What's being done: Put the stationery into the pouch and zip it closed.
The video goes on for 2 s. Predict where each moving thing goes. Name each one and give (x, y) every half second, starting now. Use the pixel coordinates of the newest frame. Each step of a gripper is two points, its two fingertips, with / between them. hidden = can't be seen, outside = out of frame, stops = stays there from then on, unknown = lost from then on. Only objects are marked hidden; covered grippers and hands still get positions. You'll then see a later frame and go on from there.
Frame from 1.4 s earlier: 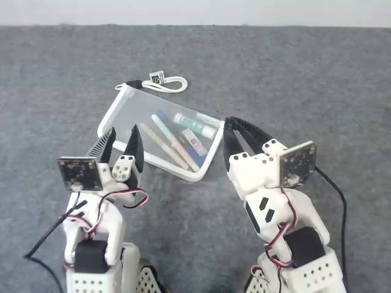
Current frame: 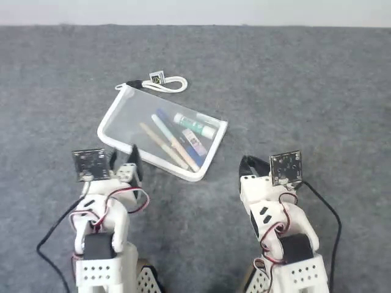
left gripper: (115, 148)/(134, 144) (125, 162)/(144, 160) (134, 176)/(153, 176) (140, 184)/(159, 185) (139, 184)/(158, 185)
right gripper: (244, 156)/(249, 156) (263, 177)/(267, 178) (281, 199)/(285, 200) (287, 210)/(290, 211) (272, 205)/(276, 206)

